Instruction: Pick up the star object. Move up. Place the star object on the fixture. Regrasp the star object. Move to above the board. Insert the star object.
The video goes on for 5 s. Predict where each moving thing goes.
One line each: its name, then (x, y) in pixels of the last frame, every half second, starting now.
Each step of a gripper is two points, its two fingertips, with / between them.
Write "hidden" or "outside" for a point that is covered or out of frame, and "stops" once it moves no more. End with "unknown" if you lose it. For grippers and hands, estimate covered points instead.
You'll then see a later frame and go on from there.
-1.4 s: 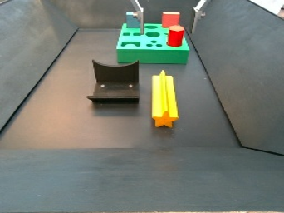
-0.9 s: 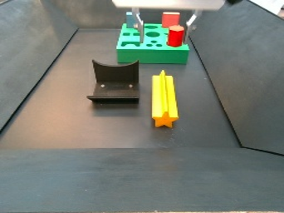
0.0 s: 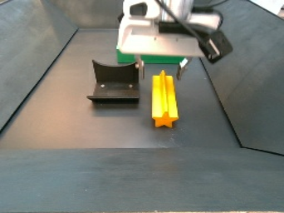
yellow star prism: (164, 98) (164, 98) (164, 98) (164, 98) (163, 89) (164, 74) (166, 53) (165, 33) (153, 20) (135, 15) (120, 19)
gripper: (144, 77)/(175, 78) (144, 91)/(174, 92) (153, 90)/(166, 91) (153, 90)/(166, 91) (152, 83)/(166, 83) (152, 68)/(167, 69) (154, 47)/(170, 48) (156, 25)/(173, 27) (139, 16)/(156, 18) (124, 15)/(140, 16) (111, 15)/(128, 17)

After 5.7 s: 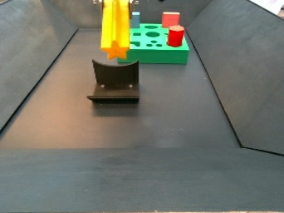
yellow star prism: (116, 25) (117, 28) (117, 34) (116, 41) (116, 53) (115, 65) stops
gripper: (108, 16)/(124, 16) (109, 14)/(125, 13) (109, 12)/(125, 12) (110, 24)/(125, 25) (111, 47)/(124, 48) (100, 42)/(132, 43) (96, 18)/(131, 18) outside outside stops

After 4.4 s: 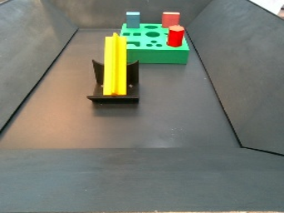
yellow star prism: (115, 65) (115, 65) (115, 65) (115, 65) (115, 65) (115, 65) (113, 62) (110, 57) (106, 45) (99, 23) (98, 4)
gripper: outside outside outside outside outside (94, 11)/(131, 8) (97, 38)/(130, 37) (107, 52)/(122, 52) (99, 32)/(114, 32) (92, 5)/(109, 4) outside

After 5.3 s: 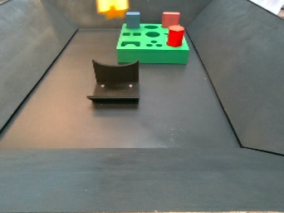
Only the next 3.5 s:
yellow star prism: (113, 0) hidden hidden hidden hidden (166, 1) (168, 7) (171, 13)

